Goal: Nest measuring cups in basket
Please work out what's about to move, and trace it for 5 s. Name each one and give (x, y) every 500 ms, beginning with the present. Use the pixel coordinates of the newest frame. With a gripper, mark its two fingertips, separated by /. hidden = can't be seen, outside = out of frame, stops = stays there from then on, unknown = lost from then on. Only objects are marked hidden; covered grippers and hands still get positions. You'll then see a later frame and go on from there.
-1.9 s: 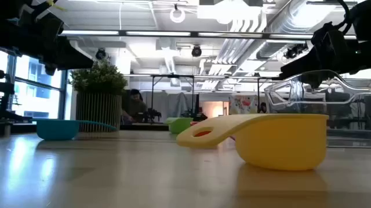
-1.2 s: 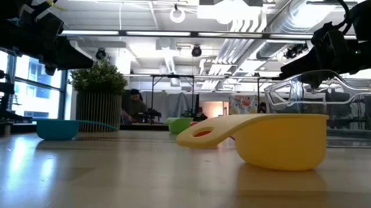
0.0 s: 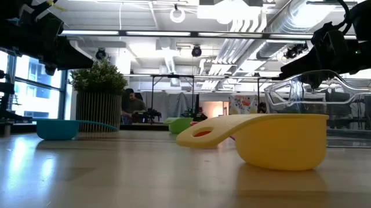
robot's left gripper: (93, 65)/(94, 62) (93, 65)/(94, 62) (93, 65)/(94, 63) (93, 64)/(94, 62) (97, 42)/(97, 39) (90, 34)/(91, 30) (36, 24)/(35, 17) outside outside outside outside

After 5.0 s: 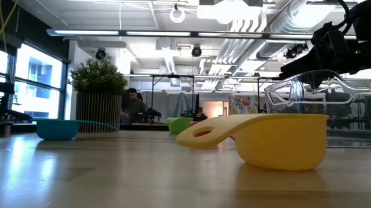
orange measuring cup: hidden hidden hidden hidden hidden hidden (30, 39) (49, 57) (76, 91) (81, 118) (88, 124)
robot's left gripper: outside outside outside outside outside outside (32, 55)/(32, 55) (74, 69)/(74, 69) (91, 99)/(91, 99) (94, 116)/(94, 116) (99, 116)/(100, 114)

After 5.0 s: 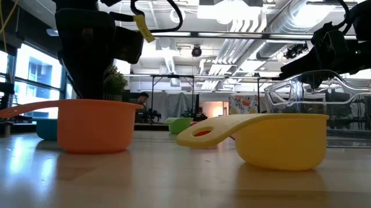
robot's left gripper: (99, 116)/(100, 114) (119, 87)/(121, 81) (159, 62)/(163, 56) (184, 60)/(189, 54) (177, 69)/(183, 66) (174, 85)/(179, 83) (172, 103)/(178, 102) (171, 113)/(176, 112) (171, 116)/(176, 115) (170, 117)/(176, 116) (173, 117)/(173, 117)

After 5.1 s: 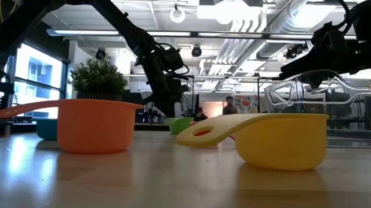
green measuring cup: (180, 125) (177, 113) (170, 92) (147, 61) (110, 38) (83, 24) (91, 48) (92, 68) (90, 78) (93, 96) (94, 99)
robot's left gripper: (173, 117)/(173, 117) (172, 105)/(172, 105) (166, 84)/(166, 84) (144, 51)/(144, 51) (115, 30)/(115, 30) (95, 21)/(95, 21) (113, 45)/(113, 45) (117, 52)/(117, 52) (114, 72)/(114, 72) (116, 73)/(114, 71) (122, 78)/(118, 70)

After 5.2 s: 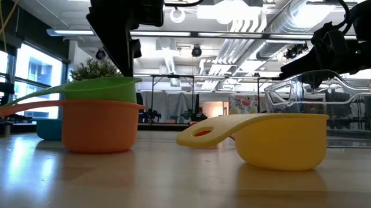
green measuring cup: (94, 101) (94, 101) (96, 112) (97, 119) stops
robot's left gripper: (129, 77)/(126, 70) (124, 79)/(121, 72) (131, 91)/(129, 85) (128, 68)/(125, 60) (132, 30)/(130, 21) (143, 40)/(147, 33) (145, 43)/(150, 37) (145, 46)/(150, 40) (145, 47)/(150, 41) (145, 48)/(149, 43) (136, 39)/(138, 32)
robot's right gripper: (280, 71)/(278, 77) (280, 71)/(278, 77) (280, 71)/(278, 77) (280, 71)/(278, 77) (280, 71)/(278, 77) (280, 71)/(278, 77) (278, 67)/(278, 77) (279, 32)/(278, 45) outside/(288, 9) (277, 30)/(284, 36) (270, 61)/(279, 65)

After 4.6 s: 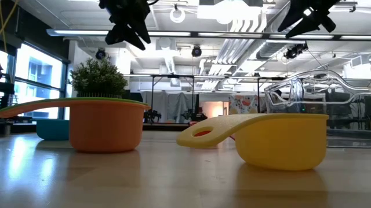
small dark purple measuring cup: hidden hidden hidden hidden hidden hidden (238, 71) (220, 34) (208, 7) hidden hidden
robot's left gripper: (145, 47)/(149, 42) (133, 36)/(136, 30) (130, 28)/(132, 21) (130, 28)/(131, 21) (130, 28)/(131, 21) (123, 32)/(124, 26) (102, 41)/(101, 35) (89, 40)/(86, 34) (81, 33)/(77, 26) (71, 22)/(65, 12) (69, 30)/(64, 21)
robot's right gripper: (276, 34)/(283, 39) (268, 67)/(278, 71) (265, 96)/(275, 97) (262, 122)/(271, 122) (264, 127)/(267, 127) (262, 121)/(263, 121) (247, 82)/(248, 82) (221, 44)/(221, 44) outside outside outside

